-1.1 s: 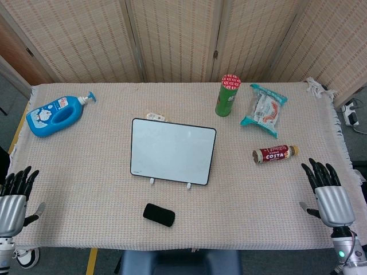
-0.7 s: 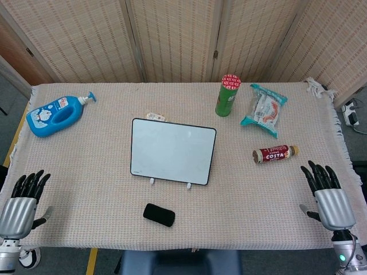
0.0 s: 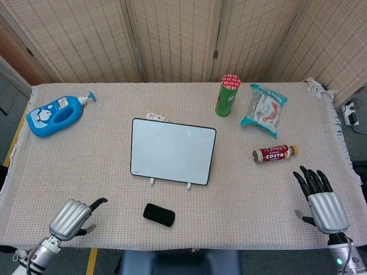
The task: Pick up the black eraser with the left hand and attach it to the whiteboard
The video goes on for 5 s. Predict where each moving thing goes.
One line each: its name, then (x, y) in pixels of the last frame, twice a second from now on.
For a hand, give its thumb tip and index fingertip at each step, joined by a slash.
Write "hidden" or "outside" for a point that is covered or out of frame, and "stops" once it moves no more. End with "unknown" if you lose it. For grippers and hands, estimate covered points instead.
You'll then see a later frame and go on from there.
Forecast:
black eraser: (159, 215) (159, 215) (159, 215) (159, 215) (159, 215) (159, 214) (157, 197) (162, 168) (167, 159) (170, 159) (172, 159)
left robot hand: (95, 225)/(107, 201) (119, 226)/(133, 203) (139, 227)/(154, 205) (149, 226)/(162, 206) (152, 222)/(165, 206) (150, 221)/(162, 205) (148, 205)/(158, 188) (155, 177)/(161, 160) (161, 168)/(167, 151) (164, 168)/(169, 151) (166, 169)/(173, 149)
right robot hand: (296, 211)/(294, 172) (295, 212)/(292, 173) (294, 212)/(291, 173) (294, 213)/(291, 174) (297, 212)/(296, 172) (298, 210)/(297, 171) (299, 210)/(299, 171) (299, 211)/(300, 171) (304, 211)/(306, 171) (308, 214)/(312, 174) (309, 215)/(314, 175)

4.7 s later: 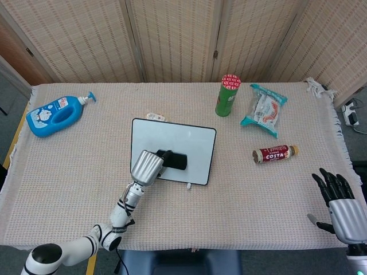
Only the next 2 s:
left robot hand: (166, 168)/(171, 152) (166, 169)/(174, 148) (160, 174)/(170, 148) (119, 191)/(124, 161) (73, 206)/(72, 172)
right robot hand: (309, 215)/(313, 175) (310, 215)/(315, 174) (309, 215)/(314, 175) (302, 215)/(303, 176) (294, 216)/(290, 177)

